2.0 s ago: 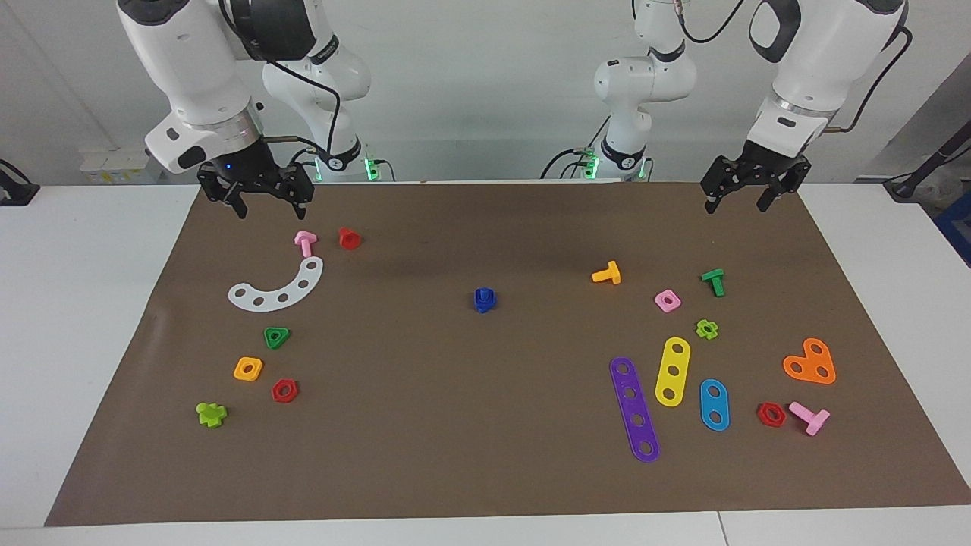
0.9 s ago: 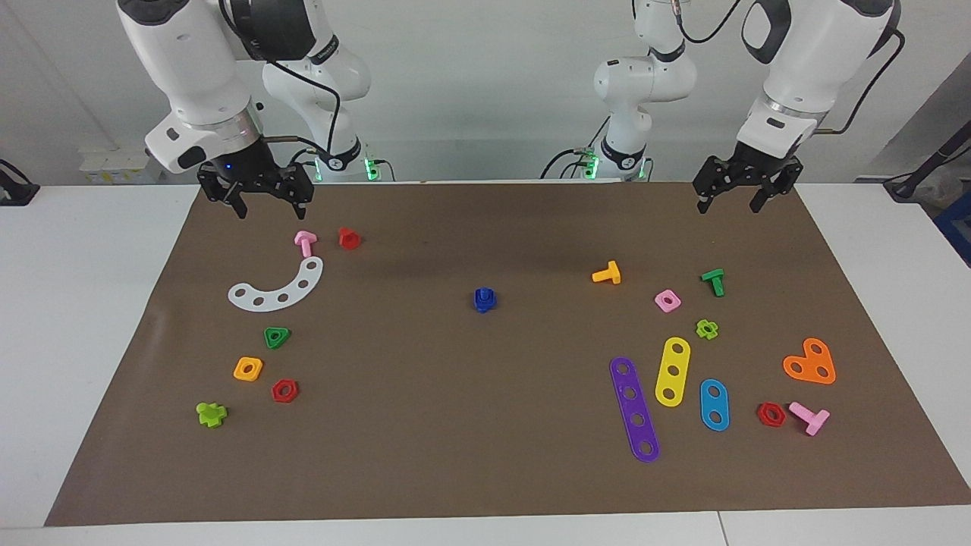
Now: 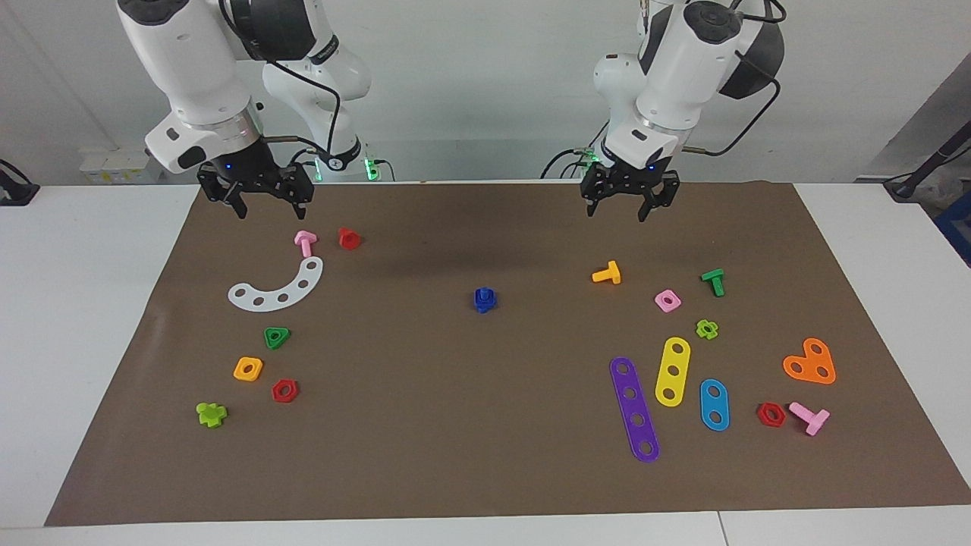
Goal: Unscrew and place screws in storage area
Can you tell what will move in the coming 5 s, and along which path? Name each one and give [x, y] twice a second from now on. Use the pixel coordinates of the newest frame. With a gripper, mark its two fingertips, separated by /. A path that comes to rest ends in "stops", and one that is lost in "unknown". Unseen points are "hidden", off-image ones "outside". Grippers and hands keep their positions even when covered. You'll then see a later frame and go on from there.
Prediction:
blue square nut: [484, 296] [484, 296] [484, 296] [484, 296] [484, 296] [484, 296] [485, 296] [485, 296] [485, 290] [504, 296] [567, 320]
robot's left gripper: [592, 213]/[639, 218] [544, 231]/[589, 236] [507, 258]/[551, 265] [479, 287]/[519, 293] [470, 297]/[506, 301] [469, 299]/[501, 303] [474, 301]/[495, 303] [475, 301]/[494, 304] [470, 291]/[490, 293] [493, 300]/[513, 299] [559, 324]/[578, 319]
robot's right gripper: [245, 214]/[299, 215] [245, 214]/[299, 215] [245, 214]/[299, 215] [245, 214]/[299, 215] [245, 214]/[299, 215] [245, 214]/[299, 215] [245, 214]/[299, 215] [245, 214]/[299, 215] [245, 214]/[299, 215] [245, 214]/[300, 215] [280, 232]/[333, 229]

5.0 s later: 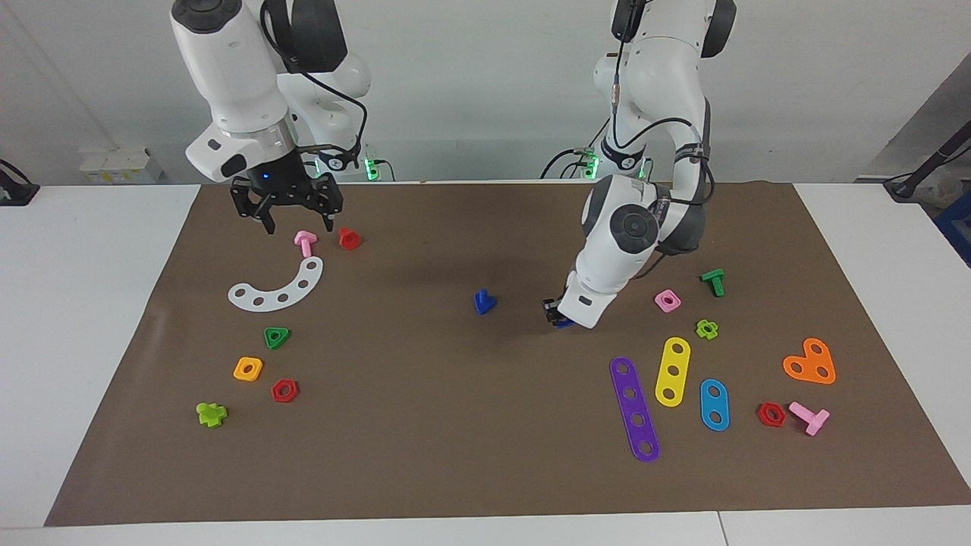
blue square nut: [561, 320] [618, 322] [649, 327] [643, 326] stops
blue triangle-head screw: [484, 302] [484, 302] [484, 302] [484, 302] [484, 302] [484, 302] [483, 303] [426, 313] [345, 322] [322, 324] [317, 330]
robot's left gripper: [554, 323]/[573, 318] [615, 323]/[634, 322] [642, 329]/[660, 329] [637, 328]/[655, 328] [628, 327]/[656, 326] [635, 304]/[673, 303] [683, 262]/[723, 259] [721, 219]/[765, 217] stops
robot's right gripper: [274, 230]/[327, 228] [352, 243]/[399, 239] [417, 263]/[458, 261] [451, 290]/[489, 288] [466, 297]/[500, 294] [469, 298]/[497, 296] [477, 300]/[487, 299] [424, 309]/[433, 310] [333, 318]/[342, 318] [311, 321]/[320, 321] [303, 328]/[312, 328]

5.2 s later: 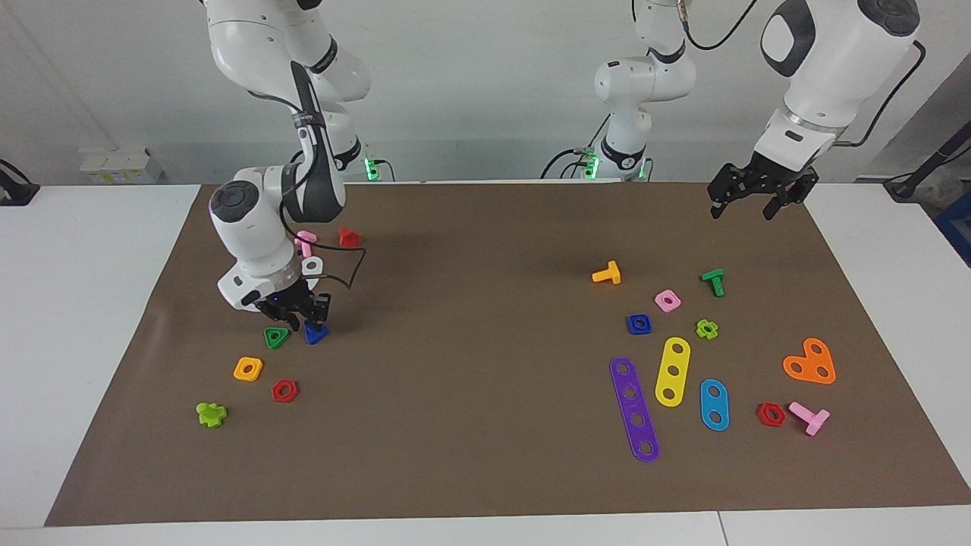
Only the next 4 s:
robot's right gripper: [298, 328]/[317, 328] [272, 315]/[317, 315] [250, 252]/[302, 251] [230, 208]/[286, 207] [240, 212]/[296, 210] [240, 211]/[296, 210] [244, 211]/[300, 210] stops

